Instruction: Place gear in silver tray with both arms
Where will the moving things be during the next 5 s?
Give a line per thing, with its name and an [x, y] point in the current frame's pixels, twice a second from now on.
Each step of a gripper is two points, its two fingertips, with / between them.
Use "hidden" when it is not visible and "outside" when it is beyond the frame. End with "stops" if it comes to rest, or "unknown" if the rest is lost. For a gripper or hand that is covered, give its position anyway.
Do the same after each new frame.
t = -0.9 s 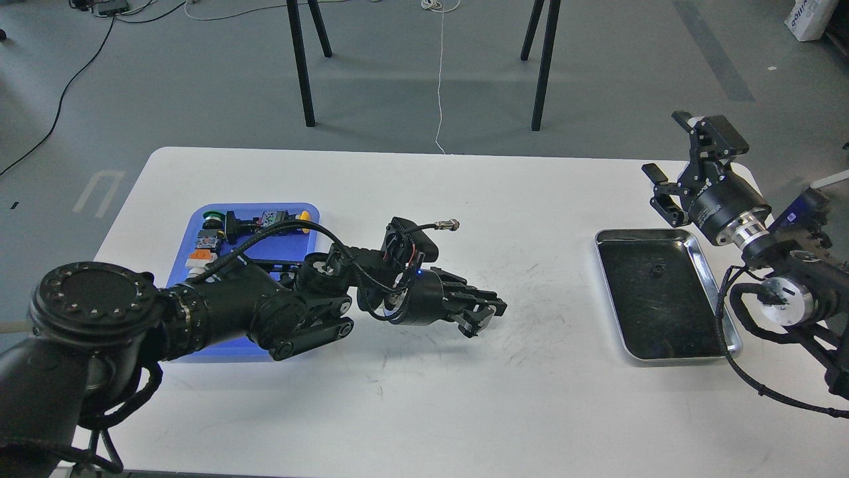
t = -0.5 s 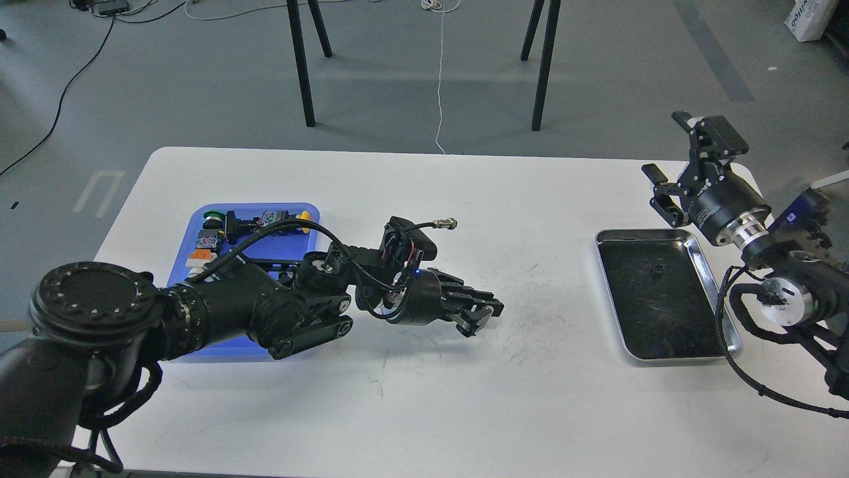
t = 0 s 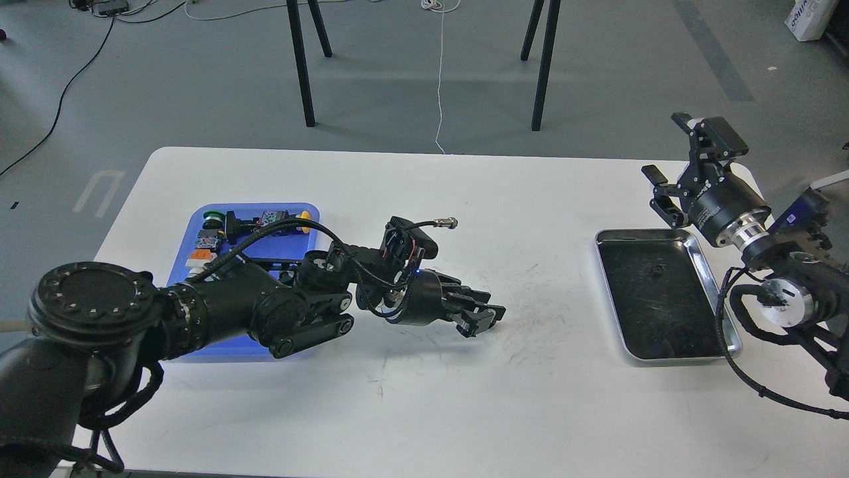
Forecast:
robot's left gripper: [504, 315]/[485, 296] [560, 153]/[519, 161] [523, 42]/[495, 80] [484, 40]/[460, 79] [477, 57]/[454, 94] [473, 57]/[450, 93] [468, 58]/[445, 94] [461, 60]/[439, 96] [459, 61]/[436, 97] stops
robot's right gripper: [675, 116]/[646, 164] [668, 122]/[642, 170] [547, 231]/[571, 241] [567, 275]/[596, 247] [565, 334]/[587, 292] [517, 329]/[539, 291] [493, 334]/[512, 301] [492, 338]/[508, 309] [491, 336]/[504, 314] [482, 334]/[491, 318] [483, 330]/[487, 323]

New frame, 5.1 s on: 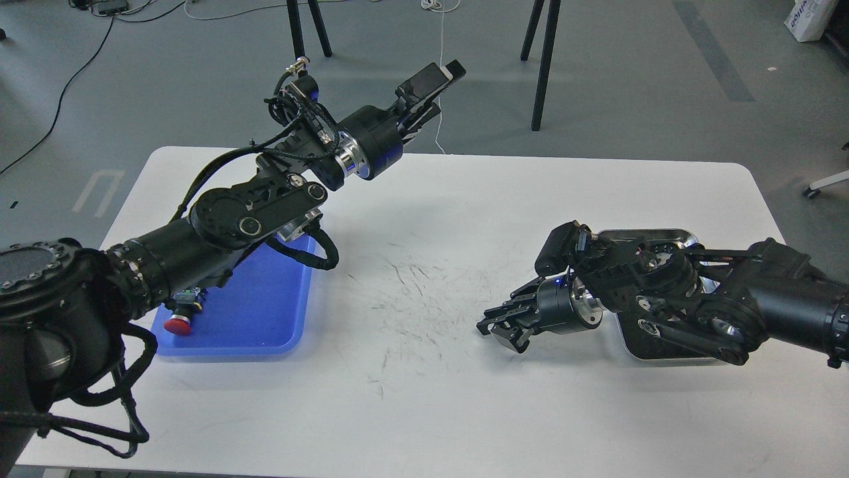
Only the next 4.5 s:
small black gear: [484, 324] [508, 288] [599, 259] hidden hidden hidden [682, 297] stops
robot's left gripper: [457, 68]/[434, 103] [456, 71]/[433, 106] [453, 77]/[430, 111] [454, 90]/[432, 123] [452, 94]/[430, 127] [451, 94]/[429, 127] [447, 100]/[426, 133] [451, 105]/[430, 139] [419, 86]/[412, 130] [357, 80]/[368, 129]
robot's right gripper: [483, 329]/[487, 322] [513, 289]/[518, 282] [601, 262]/[607, 256] [648, 279]/[655, 272] [671, 315]/[679, 309] [672, 311]/[708, 284] [637, 234]/[675, 222] [656, 74]/[666, 113] [709, 43]/[677, 100] [680, 111]/[633, 154]

